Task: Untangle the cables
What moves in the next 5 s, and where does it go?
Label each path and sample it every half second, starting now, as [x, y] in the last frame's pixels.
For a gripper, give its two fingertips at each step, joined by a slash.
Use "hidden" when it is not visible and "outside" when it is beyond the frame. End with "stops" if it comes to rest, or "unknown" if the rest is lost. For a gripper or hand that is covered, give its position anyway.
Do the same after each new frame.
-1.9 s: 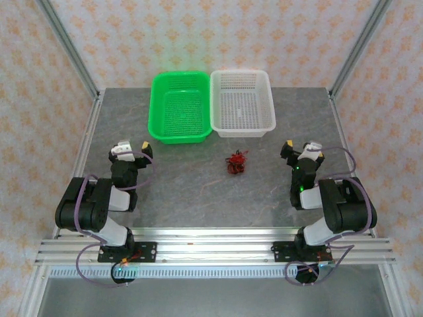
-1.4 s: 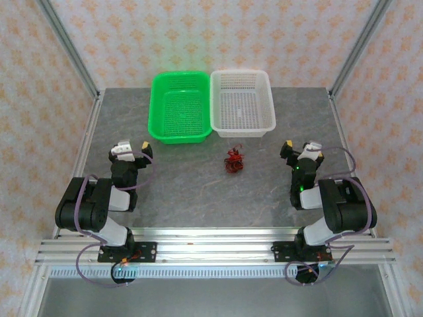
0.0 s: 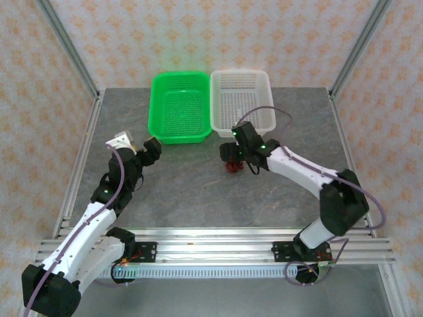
red cable: [234, 160] [234, 160] [234, 159] [235, 157] [235, 155] [236, 153] [236, 152] [237, 151] [237, 149] [226, 152] [214, 152]
red cable: [234, 162] [234, 162] [234, 161] [234, 159] [235, 157] [235, 155] [236, 153] [236, 152] [236, 150] [225, 153] [214, 152]
black cable: [234, 162] [234, 162] [234, 160] [235, 158] [235, 156] [236, 154] [236, 153] [237, 151] [237, 149] [226, 153] [213, 153]
robot's left gripper: [135, 147]/[153, 138] [157, 163]/[177, 157] [172, 172]/[193, 170] [199, 174]/[221, 186] [213, 166]/[233, 185] [219, 156]/[239, 172] [226, 157]/[236, 165] [225, 158]/[232, 164] [229, 159]/[229, 159] [212, 162]/[212, 162] [205, 163]/[205, 163]
robot's right gripper: [226, 151]/[245, 148] [227, 160]/[244, 156] [238, 156]/[239, 156] [237, 154]/[238, 155] [233, 159]/[234, 160] [233, 157]/[234, 159] [234, 155]/[235, 157] [234, 155]/[235, 157] [237, 151]/[241, 156] [235, 157]/[255, 157] [221, 164]/[237, 157]

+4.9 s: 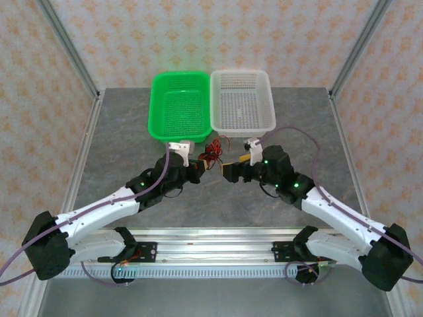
red cable: [213, 151] [216, 153] [218, 152] [221, 150] [224, 148] [226, 144] [229, 139] [227, 143] [220, 153] [212, 160] [216, 159]
red cable: [213, 151] [216, 153] [218, 152] [221, 151] [223, 149] [225, 146] [228, 142] [224, 146] [218, 156] [211, 162] [214, 162]
black cable: [213, 153] [215, 153] [217, 152] [219, 151] [222, 149] [224, 146] [226, 143] [223, 146] [217, 155] [211, 161] [213, 162]
robot's left gripper: [204, 162]/[204, 162] [206, 164]/[206, 164] [207, 163]/[207, 163] [203, 164]/[204, 164] [211, 162]/[211, 162] [215, 154]/[215, 154] [216, 155]/[216, 155] [206, 157]/[206, 157] [206, 168]/[206, 168] [199, 169]/[199, 169] [201, 170]/[202, 170]
robot's right gripper: [223, 166]/[240, 159] [217, 163]/[231, 158] [231, 151]/[231, 151] [230, 149]/[235, 148] [232, 158]/[242, 155] [233, 153]/[237, 150] [236, 136]/[236, 136] [247, 137]/[248, 137] [245, 138]/[245, 138] [249, 143]/[250, 142] [243, 144]/[265, 135]

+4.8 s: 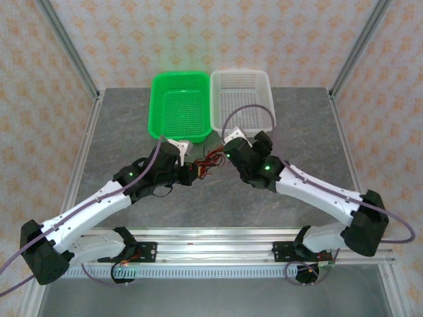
red cable: [211, 160] [222, 157] [220, 151] [225, 150] [224, 147] [223, 150] [222, 154] [225, 155] [228, 151] [223, 147] [210, 146]
red cable: [210, 162] [219, 160] [219, 153] [224, 151] [223, 149] [222, 152] [221, 156] [223, 157] [228, 153] [222, 147] [208, 145]
black cable: [210, 162] [217, 160] [219, 153] [225, 151] [225, 149] [223, 149] [222, 151] [224, 151] [228, 150] [223, 144] [211, 142]
robot's left gripper: [197, 169]/[197, 169] [210, 166]/[210, 166] [213, 159]/[213, 159] [217, 158]/[217, 158] [219, 157]/[220, 158] [201, 151]/[219, 168] [198, 159]/[213, 177] [208, 153]/[221, 172] [221, 142]/[231, 158] [218, 136]/[218, 137] [197, 131]/[198, 131]
robot's right gripper: [245, 146]/[260, 135] [235, 146]/[253, 145] [224, 146]/[242, 153] [221, 136]/[231, 154] [224, 144]/[225, 145] [223, 144]/[224, 144] [228, 146]/[228, 145] [228, 152]/[227, 150] [226, 153]/[226, 152] [230, 148]/[230, 147] [229, 150]/[242, 146]

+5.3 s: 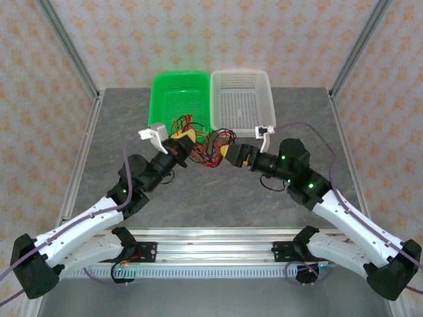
red cable: [202, 145] [202, 150] [199, 159] [199, 174] [211, 181] [223, 183] [225, 184] [223, 187] [218, 187] [219, 182] [216, 183]
red cable: [200, 145] [200, 149] [196, 159] [196, 174] [207, 182] [219, 183] [221, 185] [218, 187] [208, 189] [204, 187] [202, 188]
black cable: [204, 140] [202, 145] [202, 155] [203, 170] [211, 177] [223, 179] [225, 181] [222, 184] [213, 185] [211, 181] [207, 183]
robot's left gripper: [192, 130]/[192, 130] [194, 135]/[195, 135] [184, 144]/[185, 145] [160, 166]/[167, 165] [158, 167]/[169, 164] [195, 156]/[206, 156] [218, 154]/[222, 154] [204, 172]/[208, 173] [188, 181]/[193, 180] [179, 179]/[184, 178] [177, 156]/[188, 154]
robot's right gripper: [223, 149]/[234, 151] [219, 137]/[226, 149] [222, 144]/[222, 145] [224, 158]/[225, 159] [231, 166]/[231, 167] [246, 169]/[258, 178] [242, 169]/[249, 172] [236, 176]/[244, 179] [250, 175]/[258, 177] [255, 162]/[263, 165] [241, 163]/[252, 166]

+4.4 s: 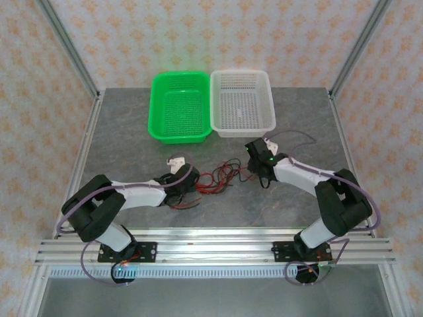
red cable: [219, 182] [216, 183] [213, 184] [216, 183] [227, 179] [230, 180] [231, 181] [231, 181] [231, 181] [230, 176] [225, 156]
red cable: [205, 187] [202, 188] [200, 189] [201, 189] [208, 186] [212, 187] [213, 188] [213, 188] [213, 188] [213, 185] [220, 173]
black cable: [211, 181] [208, 183] [204, 185] [204, 184] [211, 180] [213, 180] [215, 181] [215, 181] [215, 181] [215, 180] [222, 172]
robot's left gripper: [183, 179]/[187, 178] [178, 159]/[189, 157] [178, 169]/[187, 168] [183, 181]/[191, 179] [181, 179]/[186, 178] [170, 170]/[180, 168] [165, 157]/[176, 154] [167, 159]/[178, 157] [167, 162]/[178, 160] [167, 162]/[178, 160] [175, 161]/[185, 161]
robot's right gripper: [255, 164]/[263, 167] [249, 158]/[260, 163] [223, 176]/[234, 178] [229, 179]/[230, 179] [259, 174]/[259, 174] [262, 176]/[267, 177] [252, 166]/[259, 168] [245, 173]/[250, 174] [245, 174]/[246, 174] [243, 161]/[243, 161] [234, 131]/[234, 131]

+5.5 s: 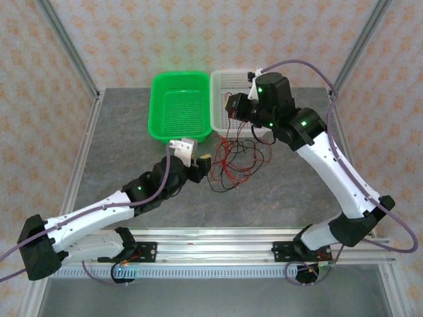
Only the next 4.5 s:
red cable: [230, 132] [230, 136] [230, 135] [233, 120] [235, 107] [239, 85] [241, 64] [244, 74] [240, 95] [237, 111]
red cable: [237, 162] [232, 169] [229, 173] [231, 171] [231, 172] [230, 172] stops
black cable: [235, 163] [230, 168] [227, 171] [229, 166] [229, 166] [236, 171] [241, 173] stops
robot's left gripper: [195, 151]/[209, 156] [214, 124]/[237, 137] [228, 112]/[247, 122] [209, 140]/[225, 146] [198, 150]/[214, 155] [197, 152]/[213, 156] [189, 152]/[205, 156] [165, 156]/[185, 157] [154, 164]/[175, 162] [166, 162]/[187, 159]
robot's right gripper: [228, 103]/[228, 103] [223, 117]/[223, 117] [229, 113]/[229, 113] [236, 98]/[236, 98] [240, 79]/[240, 79] [248, 53]/[248, 53] [252, 24]/[252, 24] [243, 53]/[243, 53] [236, 81]/[236, 81] [235, 107]/[242, 109]

